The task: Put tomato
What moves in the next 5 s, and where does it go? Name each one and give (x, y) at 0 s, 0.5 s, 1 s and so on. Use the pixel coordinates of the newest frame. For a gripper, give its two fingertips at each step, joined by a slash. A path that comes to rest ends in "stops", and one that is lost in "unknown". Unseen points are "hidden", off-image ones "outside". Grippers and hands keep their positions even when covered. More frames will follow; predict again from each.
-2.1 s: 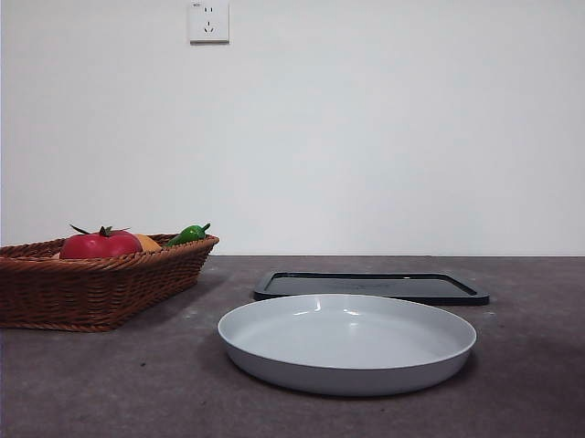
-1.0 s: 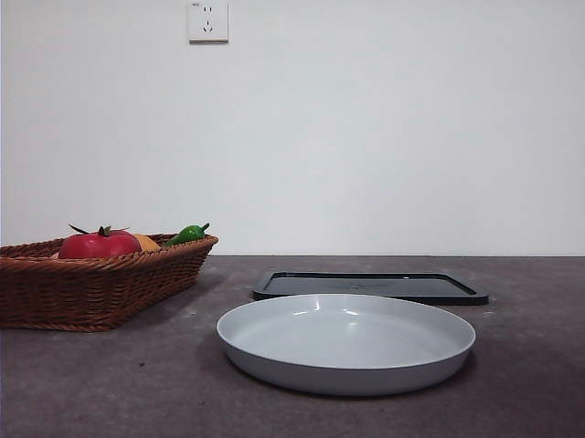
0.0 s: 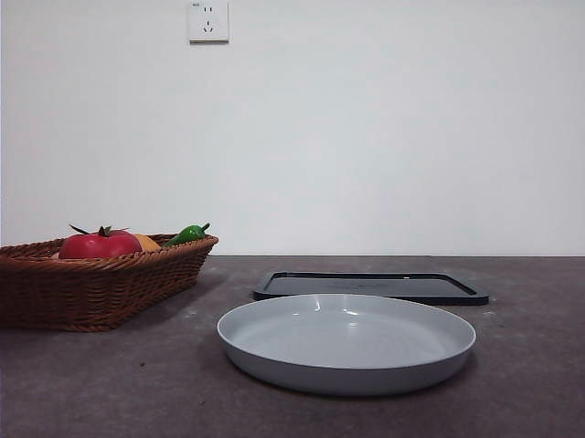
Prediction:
red tomato: (101, 266) (101, 266) (101, 266) (101, 266) (101, 266) (101, 266) (101, 266) (101, 266) (101, 266) (100, 265) (106, 222)
left gripper: outside outside outside outside outside (85, 82)/(8, 114) (121, 172)/(48, 184) (135, 222)/(66, 228) (137, 254)/(69, 254) (132, 264)/(75, 263) (138, 217)/(81, 221)

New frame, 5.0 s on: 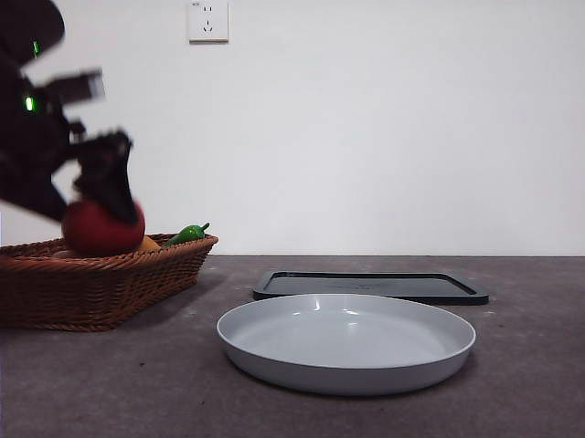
red tomato: (103, 227) (172, 116) (286, 191) (325, 275) (335, 300) stops
left gripper: (135, 223)/(79, 225) (202, 103)/(146, 124) (319, 180)/(257, 197) (361, 269)/(298, 275) (372, 292)/(301, 296) (336, 158)/(265, 187) (177, 56)/(124, 99) (20, 75)/(2, 112) (24, 72)/(0, 109) stops
right gripper: outside outside outside outside outside outside outside (576, 69)/(583, 128) (396, 82)/(457, 137) (301, 217)/(371, 231) (284, 290)/(357, 280)

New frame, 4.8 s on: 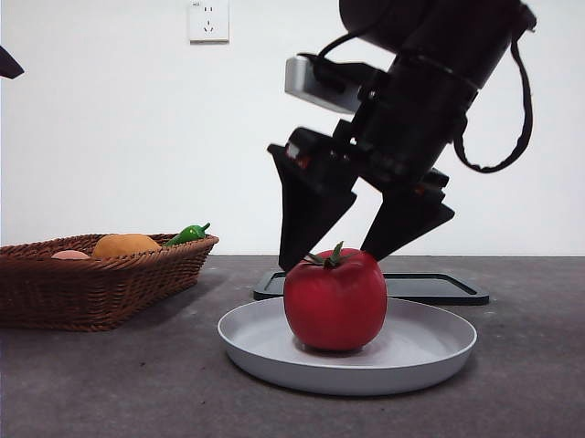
red tomato: (335, 300) (334, 298) (312, 216) (352, 199) (362, 235) (361, 259) stops
left gripper: (24, 72)/(0, 109) (24, 72)/(0, 109) (24, 72)/(0, 109) (24, 72)/(0, 109) (24, 72)/(0, 109) (24, 72)/(0, 109) (24, 72)/(0, 109) (24, 72)/(0, 109) (24, 72)/(0, 109) (24, 72)/(0, 109) (38, 34)/(26, 55)
right gripper: (283, 270)/(355, 266) (285, 320)/(362, 301) (273, 230)/(343, 221) (321, 208)/(373, 206) (334, 243)/(382, 240) (331, 269)/(383, 266) (354, 159)/(412, 167) (414, 10)/(481, 34) (569, 59)/(583, 102) (578, 56)/(583, 100) (565, 26)/(569, 47)

